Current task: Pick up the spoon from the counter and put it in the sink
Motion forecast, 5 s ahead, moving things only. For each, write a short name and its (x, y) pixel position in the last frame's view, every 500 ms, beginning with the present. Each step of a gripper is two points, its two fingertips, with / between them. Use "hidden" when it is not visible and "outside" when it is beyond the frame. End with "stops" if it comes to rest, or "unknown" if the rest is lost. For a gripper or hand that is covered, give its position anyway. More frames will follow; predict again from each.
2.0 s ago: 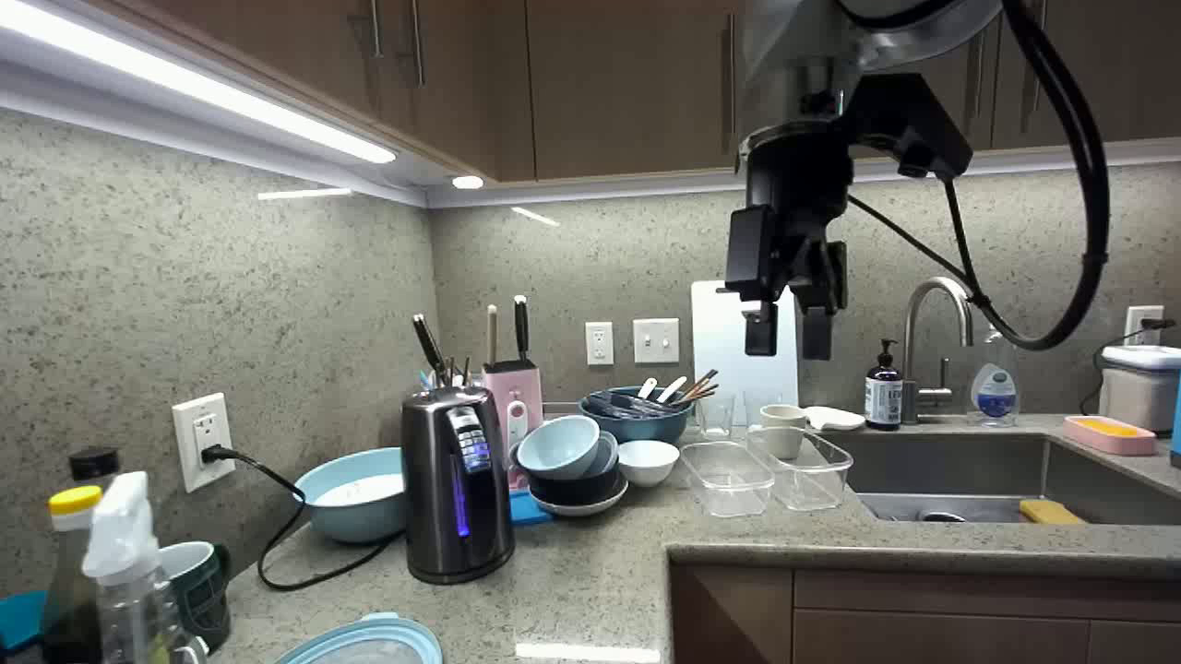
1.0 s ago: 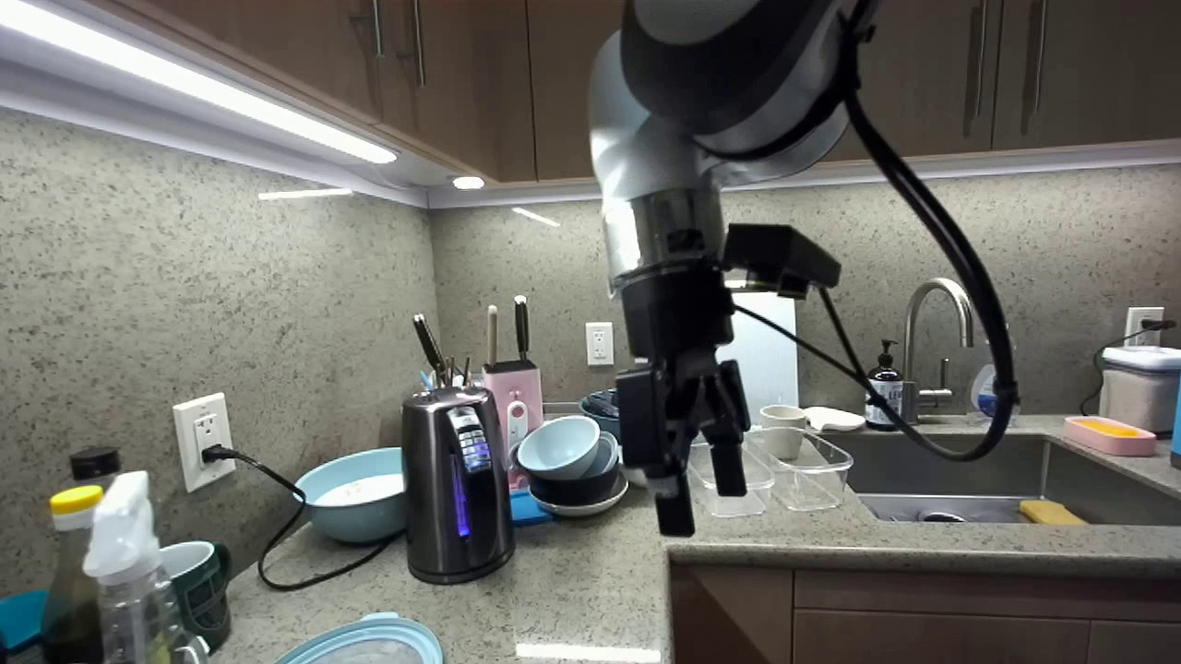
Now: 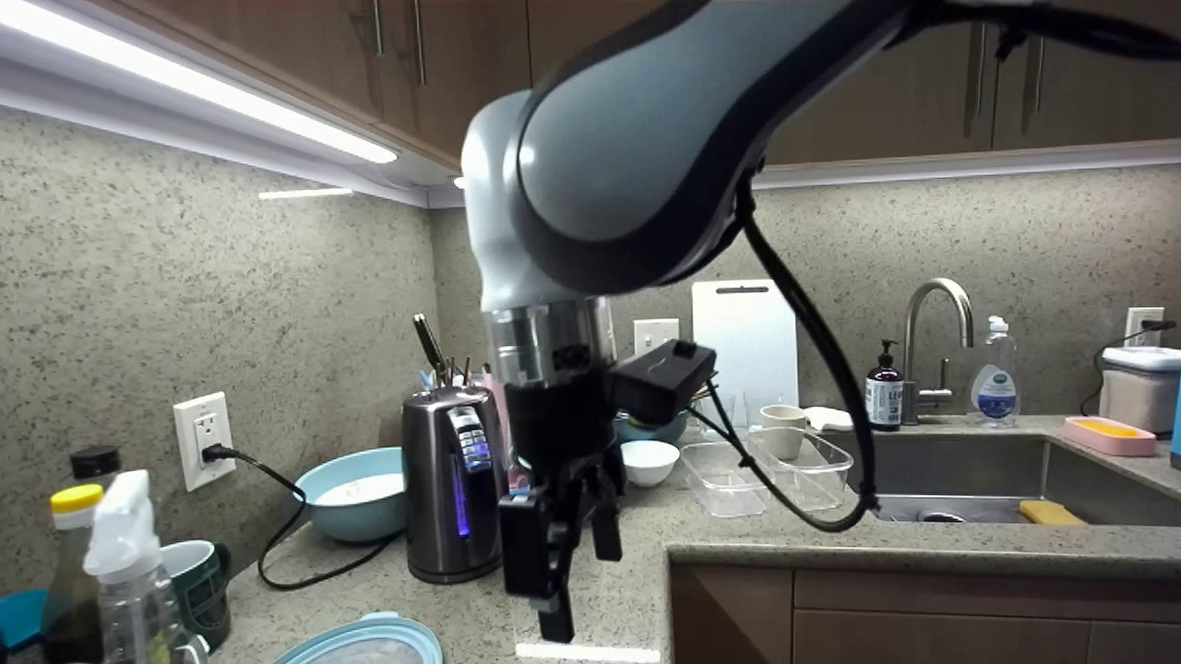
gripper: (610, 559)/(562, 631) (520, 614)/outside (503, 647)/outside outside outside outside outside outside outside outside (535, 614)/(516, 617)

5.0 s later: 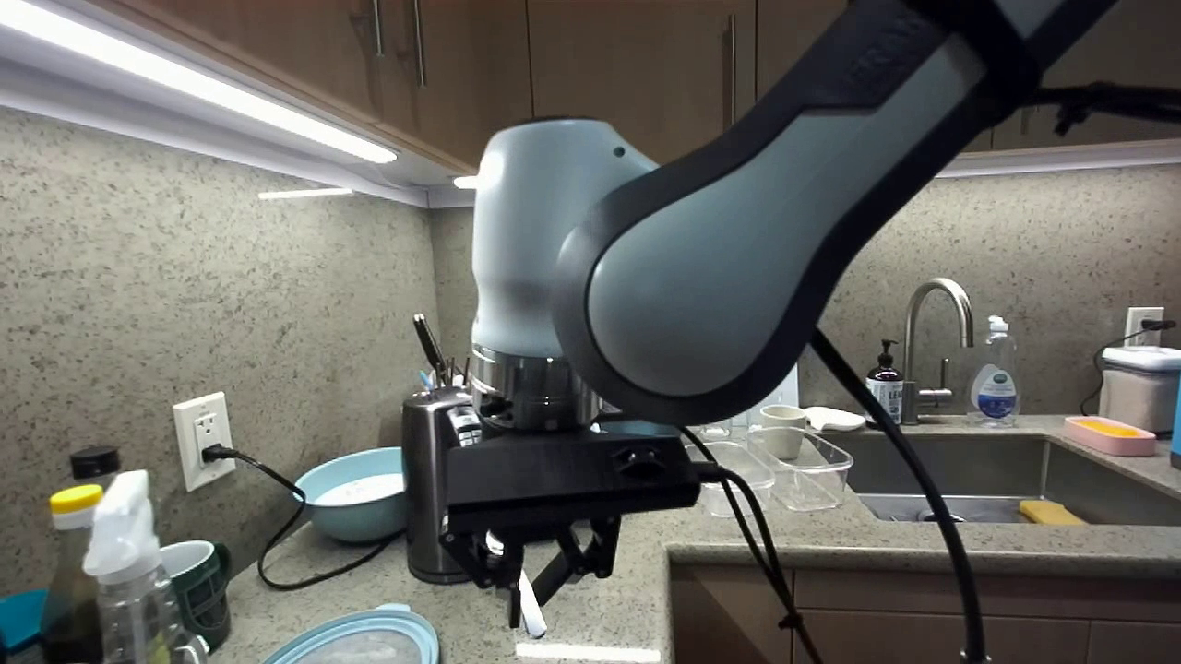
white spoon: (519, 585) (532, 572) (659, 432) (747, 412) (810, 382) (876, 352) (951, 328) (965, 347) (959, 341) (958, 339) (968, 340)
gripper: (535, 614)/(516, 617) (543, 606)/(524, 608) (670, 466)/(656, 463) (789, 426)/(775, 422) (797, 421)/(783, 416) (926, 359)/(914, 354) (954, 351)/(942, 345) (967, 377)/(953, 372) (961, 365)/(949, 360) (961, 365)/(949, 359) (979, 362)/(967, 357)

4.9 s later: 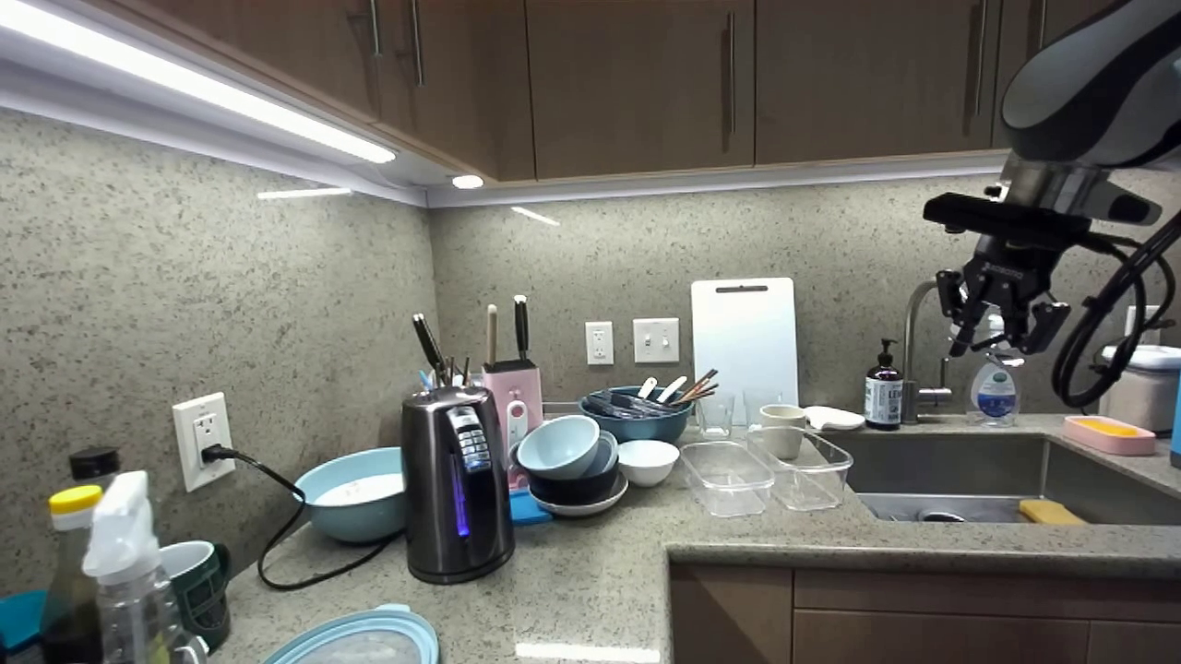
white spoon: (967, 341) (971, 338) (955, 319) (951, 298) (937, 319) (920, 361) (918, 395) (910, 421) (892, 476) (884, 507) hidden
gripper: (971, 364)/(958, 358) (978, 364)/(967, 359) (955, 344)/(944, 340) (956, 303)/(945, 299) (942, 320)/(932, 317) (925, 377)/(915, 375) (928, 412)/(918, 410) (921, 421)/(911, 419) (893, 497)/(884, 495) (895, 517)/(878, 515) (907, 472)/(866, 470)

